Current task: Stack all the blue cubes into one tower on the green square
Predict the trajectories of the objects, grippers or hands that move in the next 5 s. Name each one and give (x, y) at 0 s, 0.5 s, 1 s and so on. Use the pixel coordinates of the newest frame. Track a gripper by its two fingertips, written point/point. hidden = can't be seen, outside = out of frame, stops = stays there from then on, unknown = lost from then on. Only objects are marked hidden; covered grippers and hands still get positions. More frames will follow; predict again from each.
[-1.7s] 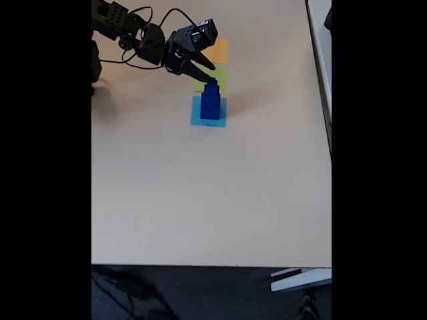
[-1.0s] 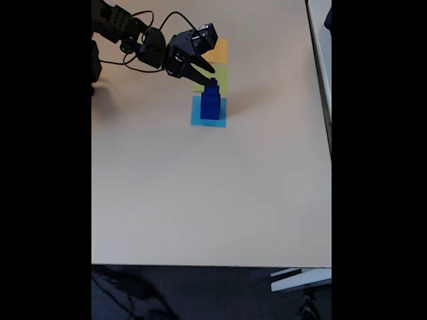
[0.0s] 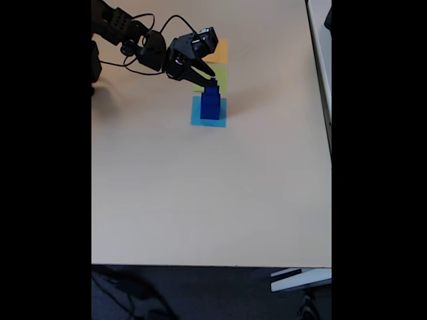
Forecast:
tiny blue cube: (213, 81) (213, 81) (213, 81) (213, 81) hidden hidden hidden hidden hidden (209, 48) (211, 47)
gripper: (217, 77)/(216, 85) (217, 78)/(216, 82) (216, 78)/(216, 80) (216, 78)/(216, 80) (222, 64)/(222, 65) (238, 28)/(239, 29) (222, 36)/(223, 38) (212, 40)/(212, 41) (212, 46)/(212, 48) stops

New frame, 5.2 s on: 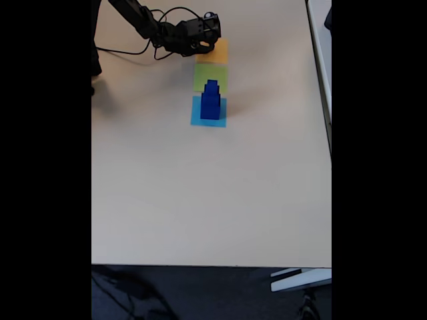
gripper: (214, 45)/(215, 47) (214, 48)/(214, 50) (214, 49)/(215, 52) (215, 48)/(217, 56) (228, 34)/(231, 44) (247, 21)/(250, 30) (257, 36)/(259, 45) (246, 51)/(247, 60) (228, 63)/(230, 77) (220, 65)/(222, 80) (215, 78)/(218, 93)

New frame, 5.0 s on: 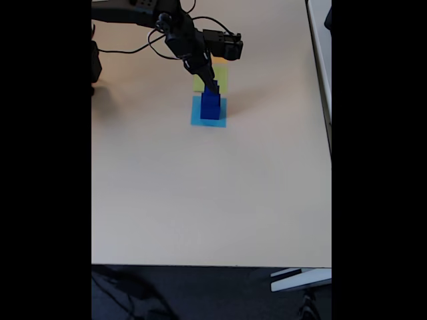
small blue cube: (212, 86) (212, 86) (212, 86) (212, 86) (213, 84) (218, 75) (224, 61) (222, 55) (213, 64) (211, 68) (211, 70)
gripper: (215, 78)/(218, 93) (215, 79)/(218, 94) (213, 80)/(216, 93) (212, 81)/(215, 94) (212, 81)/(213, 87) (215, 80)/(216, 84) (224, 56)/(225, 60) (226, 53)/(226, 58) (215, 61)/(215, 65) (215, 64)/(215, 69) (213, 68)/(213, 73)

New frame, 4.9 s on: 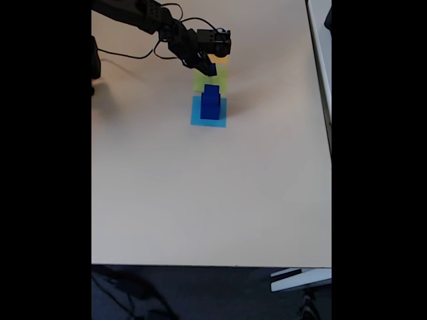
gripper: (213, 67)/(214, 72) (212, 70)/(212, 75) (211, 71)/(211, 76) (210, 73)/(210, 78) (211, 72)/(211, 81) (228, 59)/(230, 70) (231, 40)/(233, 52) (221, 38)/(221, 50) (219, 39)/(219, 51) (214, 43)/(215, 55) (213, 45)/(214, 56)

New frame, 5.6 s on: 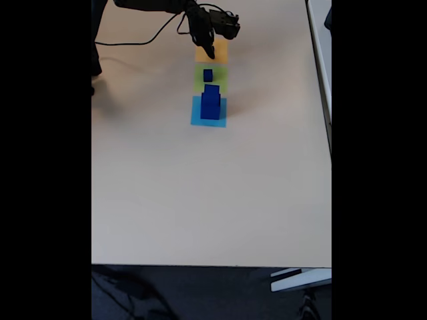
tiny blue cube: (212, 49) (212, 49) (212, 49) hidden hidden hidden hidden hidden (208, 70) stops
gripper: (214, 47)/(215, 57) (214, 47)/(214, 51) (214, 49)/(214, 50) (215, 52)/(215, 53) (219, 53)/(219, 54) (214, 62)/(214, 63) (212, 67)/(212, 68) (211, 68)/(211, 70) stops

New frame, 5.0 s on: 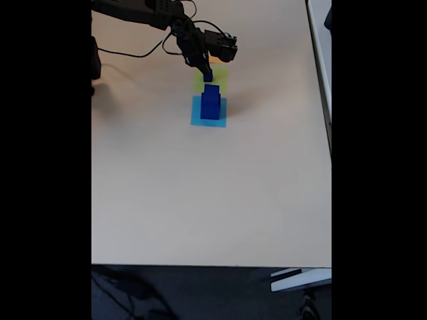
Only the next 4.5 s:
gripper: (210, 70)/(210, 72) (210, 70)/(210, 72) (210, 70)/(210, 72) (210, 70)/(210, 72) (211, 70)/(211, 74) (218, 67)/(219, 74) (236, 60)/(238, 72) (236, 69)/(238, 88) (227, 76)/(228, 94) (220, 84)/(221, 101)

